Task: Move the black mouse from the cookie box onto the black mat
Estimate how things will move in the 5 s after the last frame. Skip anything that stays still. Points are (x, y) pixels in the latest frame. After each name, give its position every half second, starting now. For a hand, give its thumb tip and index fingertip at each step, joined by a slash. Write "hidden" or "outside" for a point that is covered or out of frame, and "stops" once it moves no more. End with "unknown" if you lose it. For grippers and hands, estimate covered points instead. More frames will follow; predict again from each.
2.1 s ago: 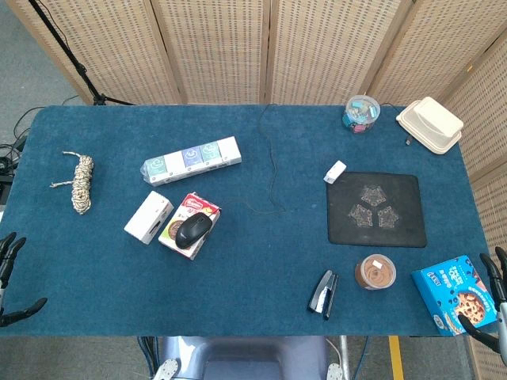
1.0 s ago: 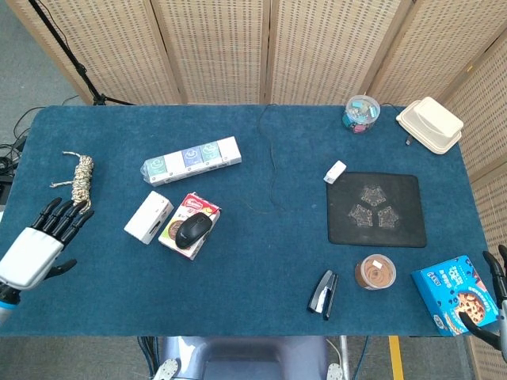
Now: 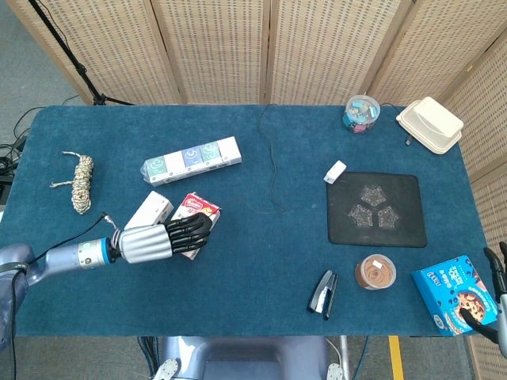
black computer mouse: (193, 230) (193, 230) (193, 229) (194, 228) (196, 225) (221, 228) (254, 234) (268, 240) stops
left robot hand: (194, 240)/(207, 241) (198, 239)/(212, 241) (197, 241)/(213, 244) (189, 241)/(202, 246) (191, 240)/(204, 245) (215, 243)/(228, 250) (248, 248)/(263, 256) (268, 255)/(286, 260) (263, 250)/(285, 246) (194, 234)/(209, 206) (97, 240)/(92, 184)
right robot hand: (461, 310)/(485, 249) (464, 308)/(490, 247) (464, 309)/(491, 247) (463, 310)/(490, 248) (463, 310)/(490, 249) (464, 309)/(492, 248) (468, 308)/(498, 247) (469, 309)/(499, 247) (465, 311)/(493, 248) (449, 305)/(473, 244) (403, 292)/(413, 230)

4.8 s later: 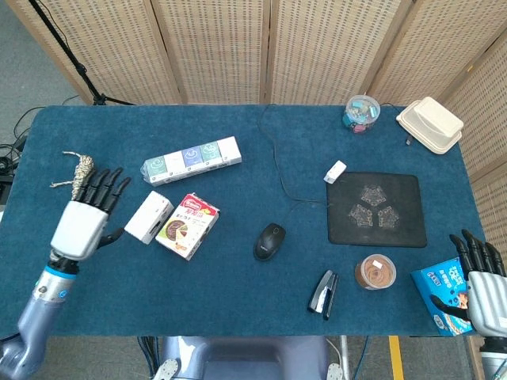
black computer mouse: (269, 241) (269, 241) (269, 241) (269, 241) (269, 241) (271, 242) (274, 240) (300, 220) (340, 200) (377, 198) (372, 209)
left robot hand: (123, 230)/(130, 178) (67, 251)/(49, 191) (52, 253)/(28, 191) (48, 252)/(23, 190) (47, 251)/(21, 190) (46, 251)/(19, 189) (49, 252)/(23, 190) (56, 253)/(35, 193) (64, 255)/(48, 196) (73, 256)/(59, 198) (74, 256)/(61, 198)
right robot hand: (431, 296)/(451, 235) (362, 283)/(358, 227) (299, 265)/(280, 234) (272, 256)/(254, 231) (265, 251)/(252, 231) (263, 250)/(254, 234) (265, 247)/(256, 233) (291, 227)/(280, 214) (330, 206)/(318, 194) (368, 203)/(357, 187) (361, 213)/(350, 199)

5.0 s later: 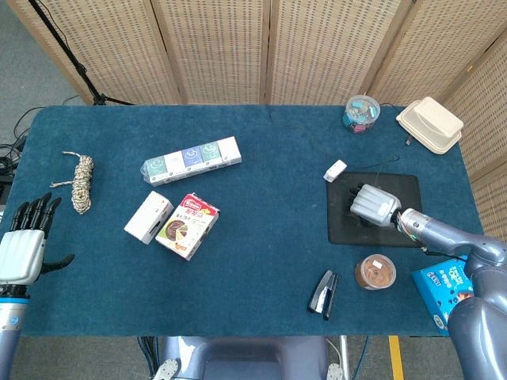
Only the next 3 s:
left robot hand: (74, 256)/(61, 198) (74, 255)/(61, 198) (74, 256)/(61, 198) (74, 256)/(61, 198) (73, 260)/(61, 201) (66, 270)/(54, 210) (58, 277)/(46, 216)
right robot hand: (361, 213)/(350, 199) (365, 213)/(353, 199) (366, 213)/(355, 199) (366, 215)/(356, 200) (371, 215)/(355, 194) (389, 231)/(370, 192) (407, 260)/(394, 204)

